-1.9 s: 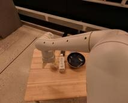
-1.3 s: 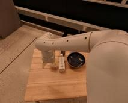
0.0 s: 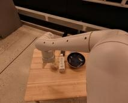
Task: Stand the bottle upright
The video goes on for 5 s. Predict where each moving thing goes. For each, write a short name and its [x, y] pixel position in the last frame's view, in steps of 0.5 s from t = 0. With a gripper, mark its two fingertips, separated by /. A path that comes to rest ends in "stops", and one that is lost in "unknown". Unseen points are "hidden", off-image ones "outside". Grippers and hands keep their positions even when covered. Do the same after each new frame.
robot's right gripper: [45, 68]/[57, 67] [52, 63]/[64, 63] [62, 54]/[73, 55] [64, 52]/[75, 51] [64, 50]/[74, 49] [65, 50]/[76, 49] [62, 49]/[71, 48] [60, 49]/[68, 47] [57, 50]/[65, 48] [56, 52]/[64, 51] [56, 55]/[65, 55]

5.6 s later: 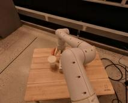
clear bottle with white label: [62, 64] [62, 64] [62, 64] [62, 64] [62, 64] [62, 64] [62, 64] [62, 64] [62, 63] [63, 61] [63, 59]
robot's right gripper: [56, 56]/[65, 56] [55, 57]/[64, 56] [57, 56]/[65, 56] [56, 57]/[64, 56] [56, 57]/[65, 56] [57, 57]/[65, 56] [59, 57]/[63, 57] [60, 56]/[60, 56] [60, 55]/[61, 55] [61, 53]/[62, 53] [61, 51]/[62, 50]

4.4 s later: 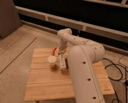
clear bottle with white label: [63, 62] [63, 59] [64, 57] [63, 54] [63, 54] [60, 50] [58, 48] [58, 50] [58, 50] [56, 50] [56, 49]
robot's right gripper: [61, 53]/[62, 53] [61, 51]/[62, 51] [60, 49]/[61, 49] [58, 46]/[59, 46] [58, 46]/[59, 46] [54, 41]/[54, 41] [53, 38]/[53, 38] [53, 41]/[53, 40] [52, 41]/[52, 41] [51, 41]/[52, 40] [51, 40]/[51, 39]

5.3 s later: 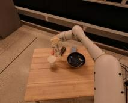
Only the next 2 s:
clear bottle with white label: [57, 50] [57, 51] [57, 51] [59, 50] [61, 50]
robot's right gripper: [52, 41]/[52, 41] [51, 43]/[51, 43] [52, 44]/[52, 44] [54, 43]/[54, 42] [56, 43]/[56, 43]

